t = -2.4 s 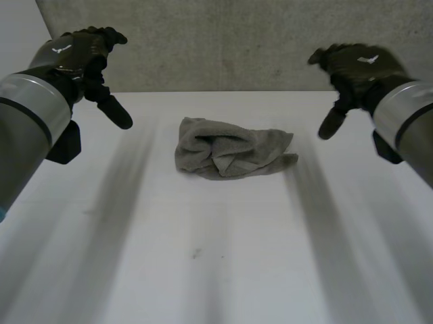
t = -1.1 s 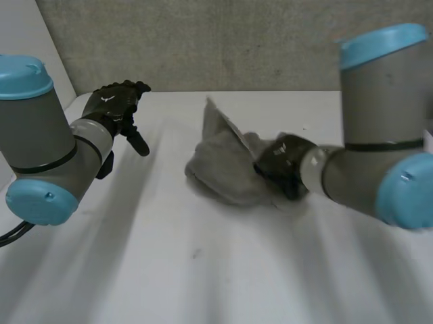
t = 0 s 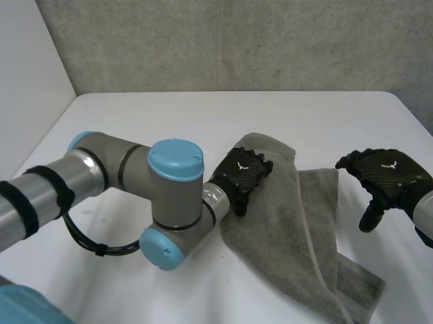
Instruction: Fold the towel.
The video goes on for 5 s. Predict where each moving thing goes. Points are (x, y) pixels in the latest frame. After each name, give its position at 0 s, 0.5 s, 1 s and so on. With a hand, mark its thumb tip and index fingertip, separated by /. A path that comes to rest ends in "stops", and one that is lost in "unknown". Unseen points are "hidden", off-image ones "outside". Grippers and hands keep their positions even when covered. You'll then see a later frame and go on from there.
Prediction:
gray towel: (293, 229) (266, 224) (251, 227) (248, 230) (248, 230) (247, 230) (246, 229) (233, 224) (227, 222) (226, 223) (221, 196)
left hand: (240, 213)/(270, 167) (186, 201)/(197, 169) (159, 226)/(167, 175) (173, 233)/(188, 177) (203, 210)/(223, 176) (208, 197)/(230, 172) (197, 192)/(218, 166) (159, 177)/(175, 149) (133, 178)/(144, 151) (124, 183)/(133, 159) (111, 152)/(118, 134)
right hand: (365, 229)/(338, 165) (348, 249)/(319, 188) (330, 262)/(298, 202) (324, 268)/(290, 207) (326, 271)/(292, 211) (327, 274)/(293, 213) (327, 277)/(293, 215) (328, 293)/(294, 241) (322, 303)/(290, 267) (312, 308)/(283, 275) (321, 235)/(298, 203)

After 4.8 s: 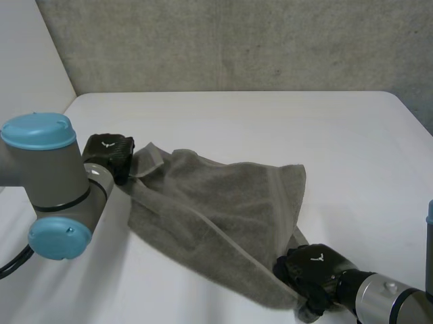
gray towel: (226, 223) (213, 157) (227, 161) (214, 167) (202, 174) stops
left hand: (122, 182)/(131, 160) (94, 107)/(98, 95) (63, 102)/(70, 88) (79, 152)/(84, 140) (95, 202)/(98, 192) (115, 208)/(104, 158) (111, 209)/(108, 156) (60, 200)/(56, 144) (61, 236)/(76, 178) (69, 247)/(88, 205) (75, 227)/(89, 205)
right hand: (304, 314)/(279, 273) (345, 117)/(326, 97) (349, 84)/(334, 68) (327, 155)/(307, 135) (304, 226)/(280, 201) (309, 239)/(282, 208) (308, 242)/(281, 211) (309, 241)/(282, 210) (309, 240)/(282, 208) stops

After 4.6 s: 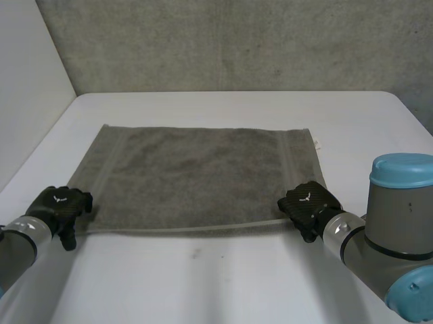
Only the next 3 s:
gray towel: (200, 179) (201, 176) (211, 181) (216, 190) (215, 195) (214, 190) (214, 190)
left hand: (70, 247)/(89, 209) (76, 221)/(89, 205) (57, 205)/(70, 190) (61, 192)/(74, 178) (95, 181)/(105, 158) (113, 165)/(124, 115) (97, 169)/(99, 110)
right hand: (309, 239)/(282, 207) (309, 236)/(283, 206) (349, 202)/(327, 175) (359, 183)/(340, 159) (329, 179)/(309, 151) (324, 144)/(301, 104) (344, 199)/(319, 148)

